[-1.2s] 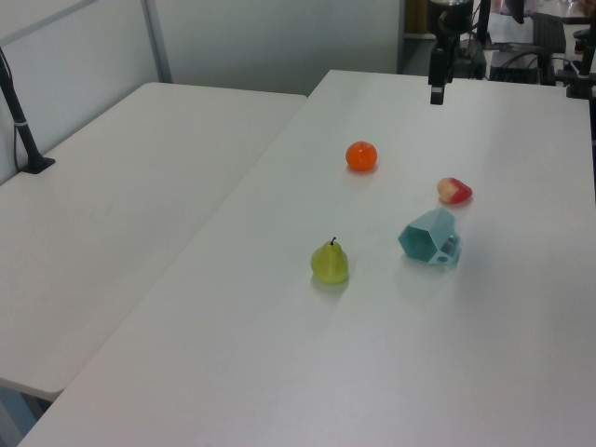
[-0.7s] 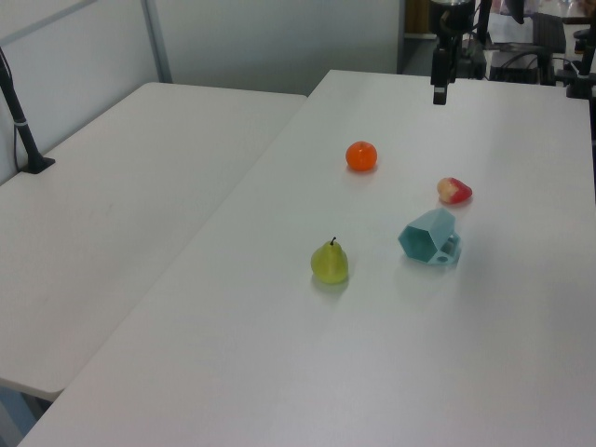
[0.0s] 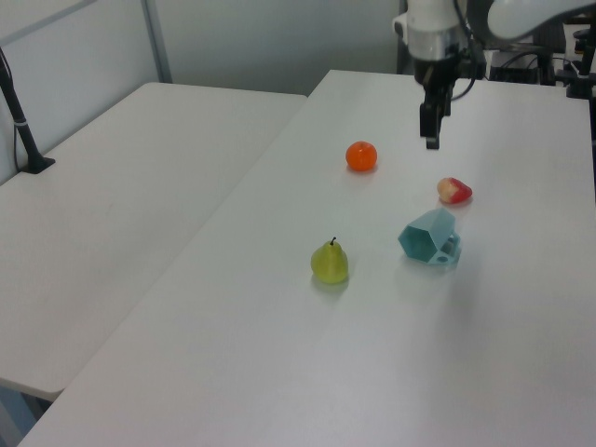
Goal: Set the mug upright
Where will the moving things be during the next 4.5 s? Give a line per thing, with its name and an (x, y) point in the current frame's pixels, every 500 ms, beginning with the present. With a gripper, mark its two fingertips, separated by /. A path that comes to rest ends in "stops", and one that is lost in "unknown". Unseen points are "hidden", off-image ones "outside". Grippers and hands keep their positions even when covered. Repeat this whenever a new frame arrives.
teal hexagonal mug: (429, 237) (429, 237) (429, 239) (432, 234) (436, 217) (430, 202) (417, 206) (409, 224) (410, 233) (410, 233)
gripper: (446, 116)/(434, 146) (436, 173)/(425, 212) (429, 205)/(418, 244) (440, 201)/(434, 231) (443, 203)/(442, 208) (442, 164)/(441, 168) (413, 192)/(413, 196) (404, 211)/(405, 214) (402, 195)/(407, 212) (422, 112)/(417, 135)

